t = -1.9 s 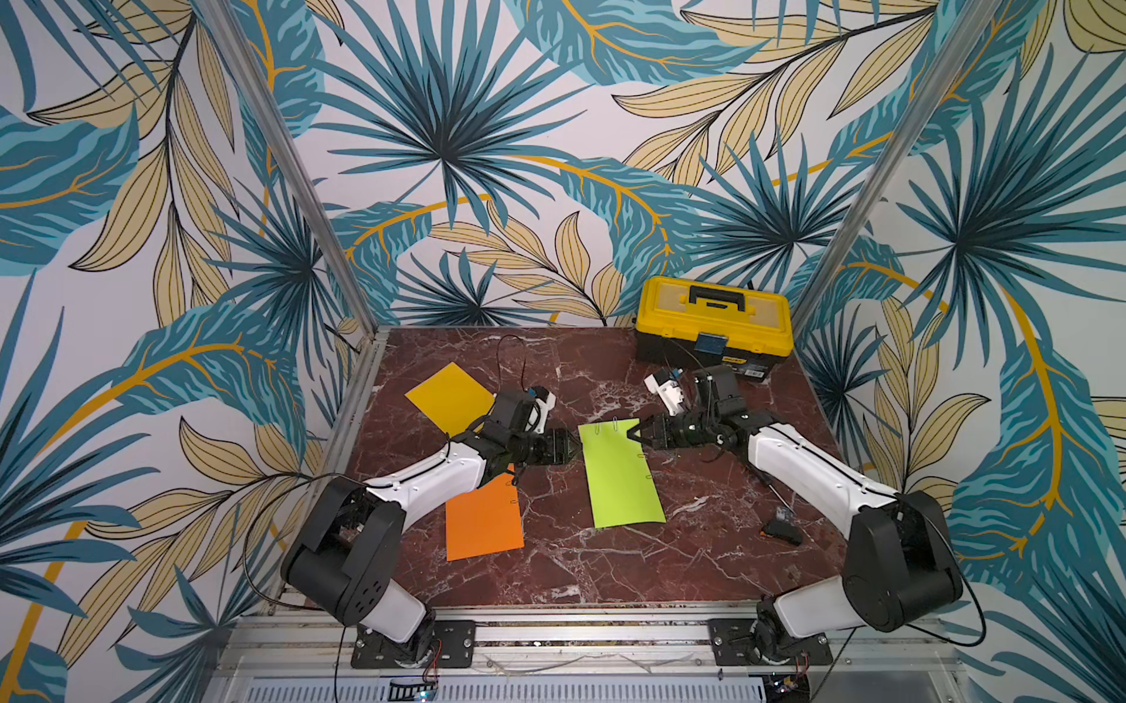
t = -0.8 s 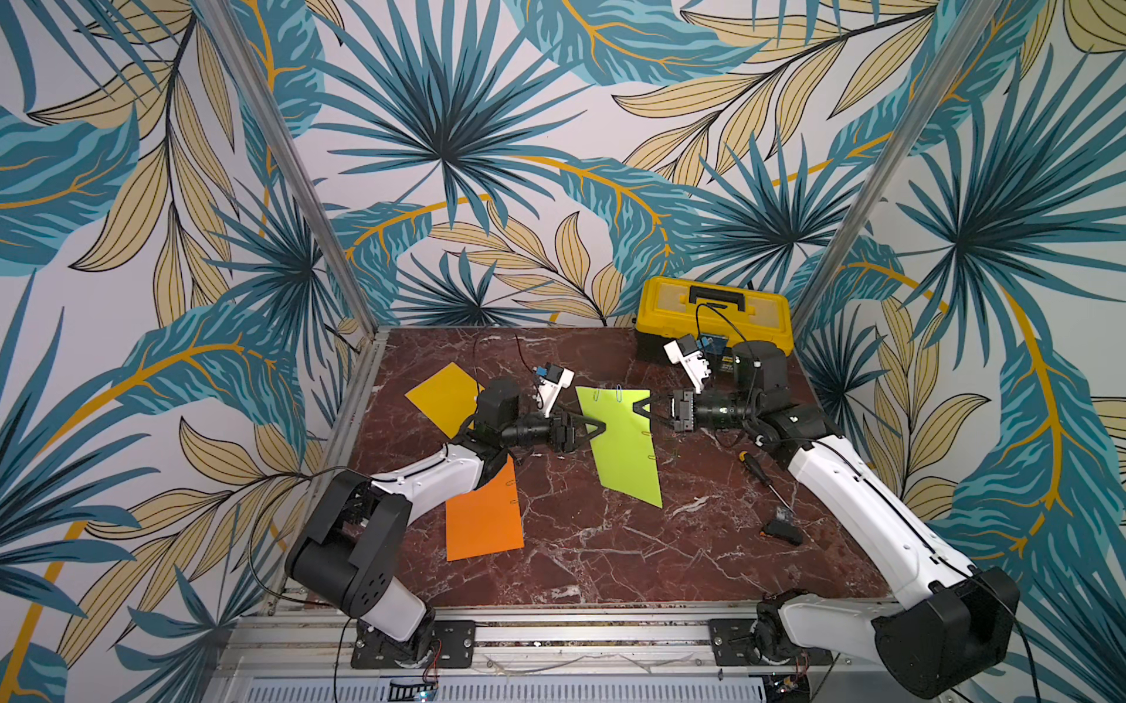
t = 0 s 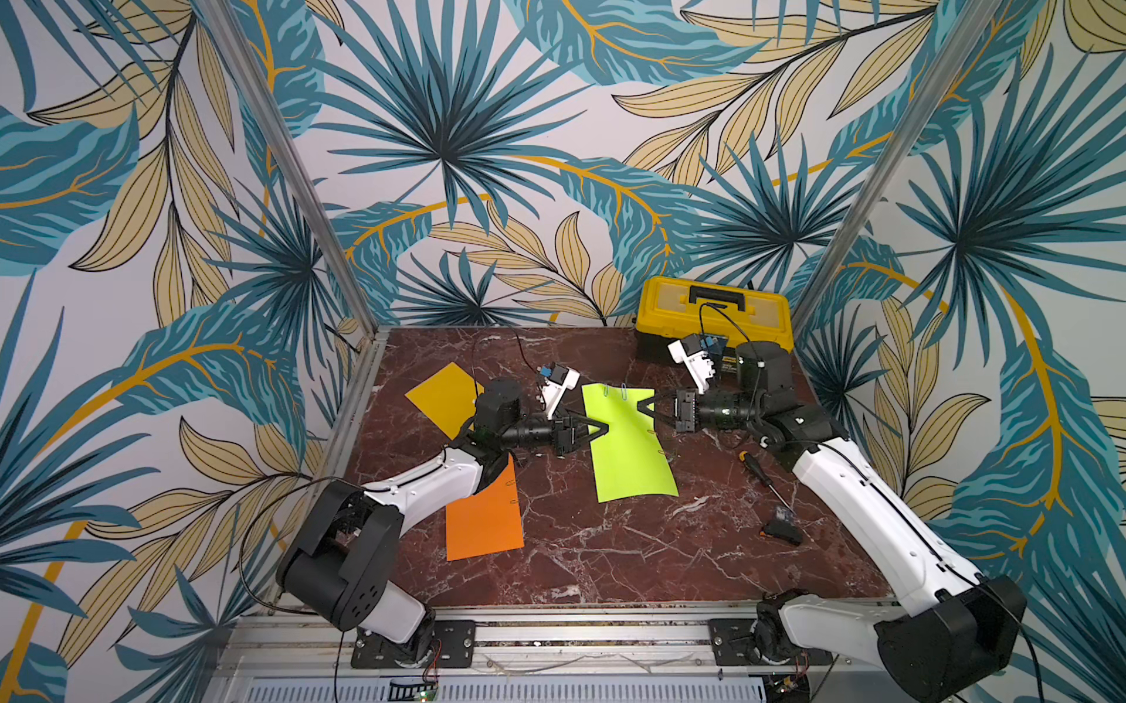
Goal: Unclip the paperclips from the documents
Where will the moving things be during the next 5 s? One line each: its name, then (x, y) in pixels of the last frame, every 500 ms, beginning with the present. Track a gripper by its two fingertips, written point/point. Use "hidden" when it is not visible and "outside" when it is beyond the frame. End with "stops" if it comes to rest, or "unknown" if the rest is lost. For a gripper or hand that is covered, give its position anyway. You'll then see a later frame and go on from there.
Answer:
lime green paper sheet: (626, 443) (621, 436) (617, 442) (612, 451) (601, 474) (588, 496) (587, 490) stops
blue paperclip: (602, 390) (596, 387) (598, 393) (599, 403) (596, 424) (593, 445) stops
blue paperclip: (625, 392) (625, 388) (627, 395) (627, 405) (624, 429) (619, 453) stops
robot's left gripper: (602, 424)/(606, 428) (604, 419)/(607, 422) (606, 420)/(606, 420) (604, 427)/(604, 427) (600, 450)/(600, 450) (588, 476)/(588, 476) (587, 474)/(587, 474) stops
robot's right gripper: (639, 406)/(639, 406) (641, 402)/(641, 402) (644, 405)/(644, 405) (643, 416)/(647, 414) (650, 424)/(663, 418) (633, 431)/(642, 423) (614, 441)/(620, 431) (605, 439)/(608, 427) (598, 448)/(600, 437) stops

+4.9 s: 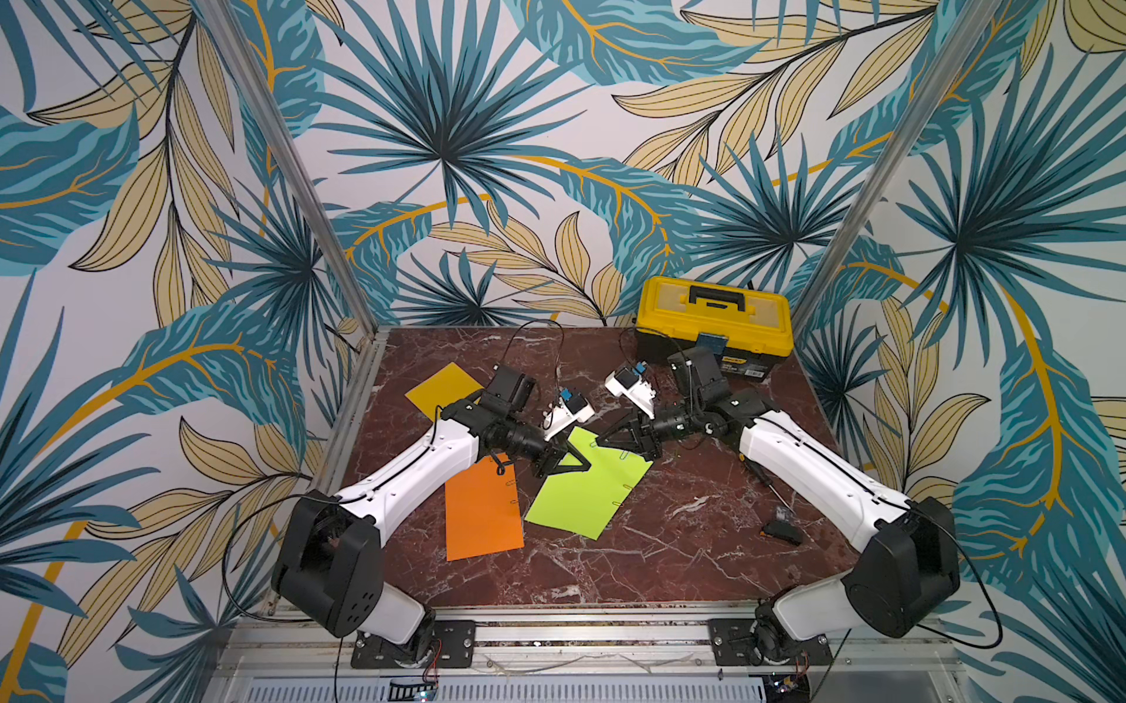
blue paperclip: (596, 439) (597, 439) (598, 439) (599, 438) (600, 436) (600, 436) (601, 436) (601, 433) (609, 426) (627, 421) (652, 431)
robot's right gripper: (598, 441)/(598, 441) (599, 440)/(599, 440) (600, 439)/(600, 439) (600, 439)/(600, 438) (603, 437)/(603, 437) (604, 436)/(604, 436) (605, 436)/(605, 436) (607, 434)/(607, 433) (613, 427)/(613, 427) (634, 416)/(634, 416) (654, 433)/(654, 433)

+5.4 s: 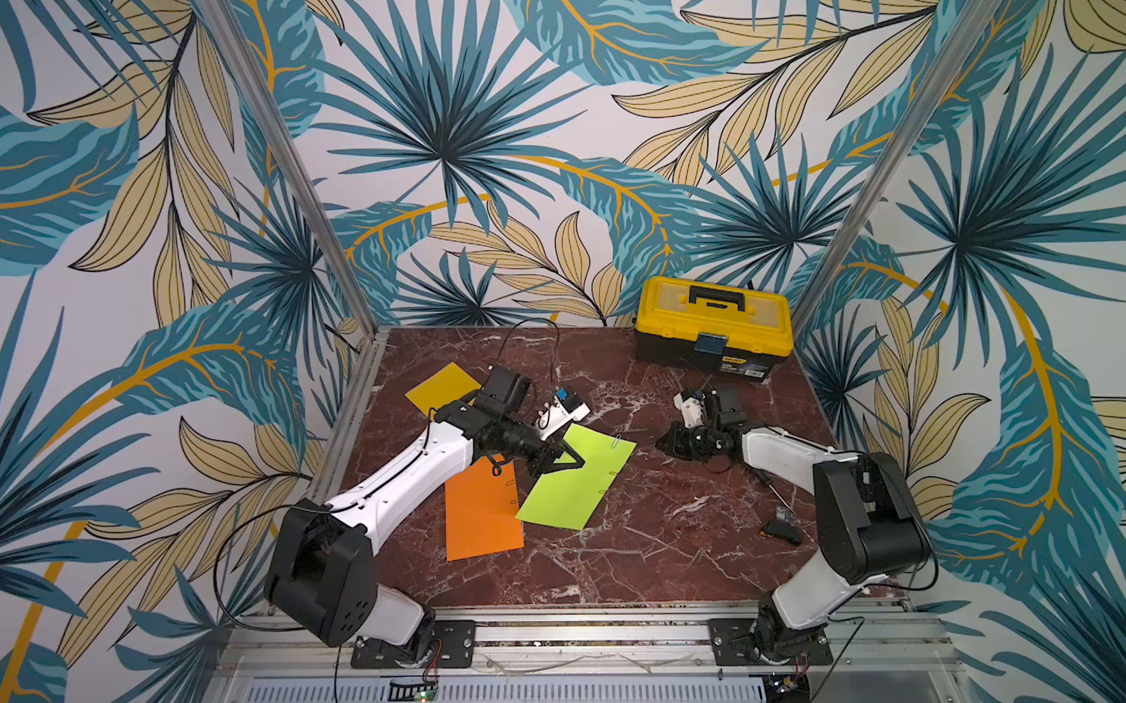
lime green paper sheet: (575, 476) (575, 475) (575, 469) (570, 450) (577, 441) (581, 443) (582, 444) (580, 445) (580, 450) (580, 457) (577, 462)
blue paperclip: (614, 445) (614, 443) (611, 438) (600, 413) (609, 402) (611, 404) (612, 412) (611, 414) stops
robot's left gripper: (582, 463)/(582, 463) (582, 462)/(582, 462) (580, 457)/(580, 457) (571, 438)/(571, 438) (576, 429)/(576, 429) (577, 430)/(577, 431) (578, 430)/(578, 430) (577, 432)/(577, 432) (578, 432)/(580, 438) (579, 434)/(580, 437) (580, 429)/(580, 429)
robot's right gripper: (657, 445)/(657, 445) (657, 450)/(659, 450) (658, 447)/(664, 449) (651, 440)/(661, 436) (635, 438)/(639, 421) (618, 433)/(619, 417) (619, 429)/(618, 422) stops

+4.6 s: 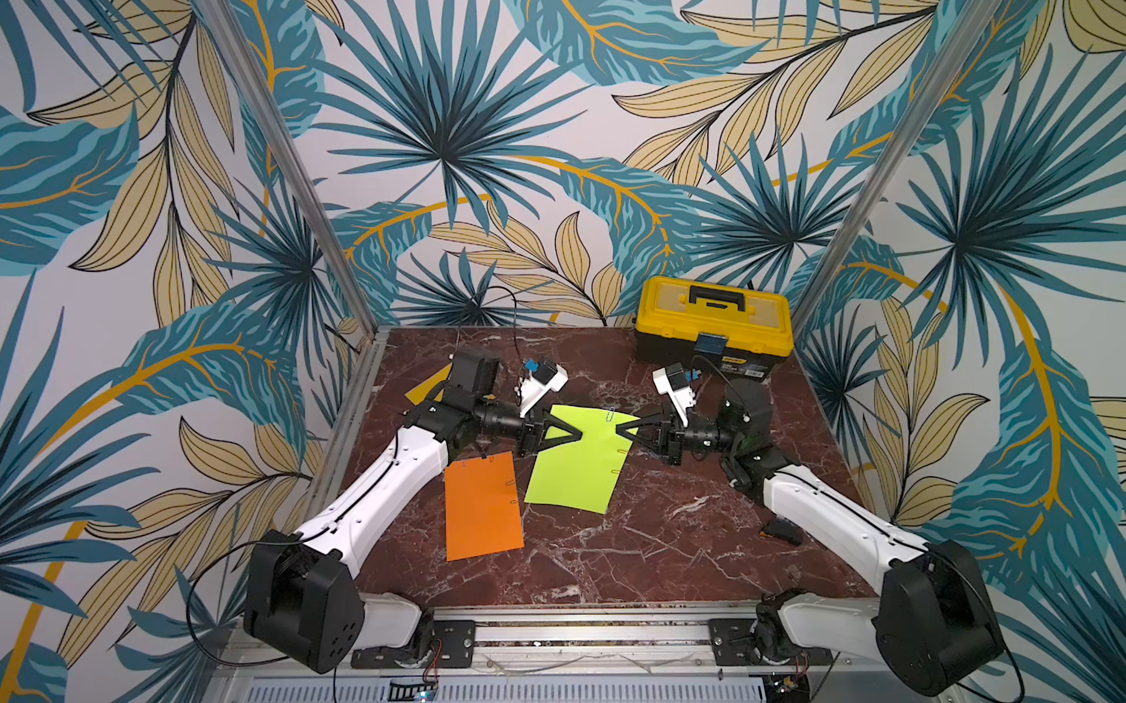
lime green paper sheet: (581, 459) (576, 462) (572, 466) (570, 473) (569, 478) stops
blue paperclip: (611, 417) (607, 422) (603, 427) (603, 438) (603, 445) (603, 446) (604, 447) (605, 448) (605, 449) (605, 450) (625, 443)
robot's left gripper: (579, 432)/(580, 435) (580, 428)/(580, 428) (578, 442)/(578, 442) (578, 456)/(578, 456) stops
robot's right gripper: (618, 429)/(618, 429) (617, 430)/(617, 430) (621, 433)/(624, 416) (613, 443)/(614, 427) (610, 451)/(610, 438) (609, 447)/(609, 439) (609, 444)/(608, 441) (608, 443)/(608, 443) (609, 443)/(609, 443) (609, 442)/(609, 442) (610, 432)/(610, 432)

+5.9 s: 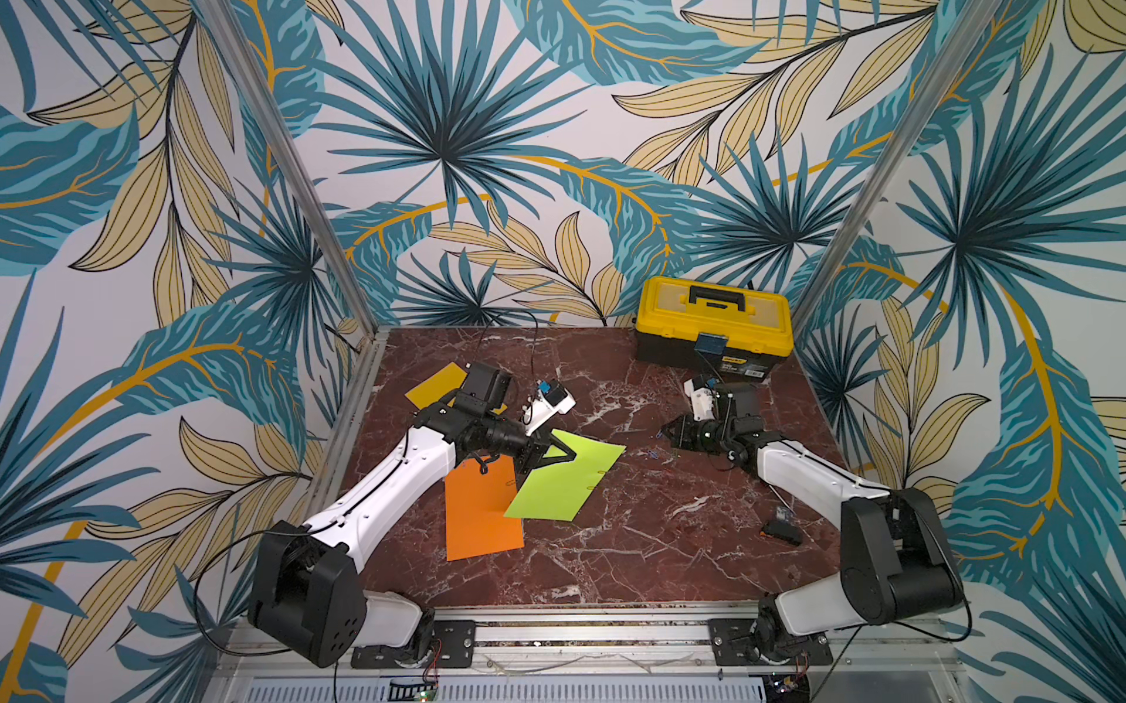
lime green paper sheet: (563, 475) (563, 474) (563, 473) (563, 474) (569, 461) (582, 438) (590, 428) stops
robot's left gripper: (575, 457)/(575, 457) (574, 456)/(574, 456) (573, 456)/(574, 456) (573, 455)/(573, 455) (575, 447)/(575, 447) (590, 413)/(590, 413) stops
robot's right gripper: (662, 429)/(662, 429) (666, 441)/(666, 441) (667, 444)/(667, 444) (667, 447)/(670, 448) (666, 436)/(674, 438) (661, 432)/(671, 427) (651, 427)/(658, 412) (631, 419)/(637, 403) (624, 420)/(625, 411) (624, 415)/(624, 415) (628, 410)/(628, 410)

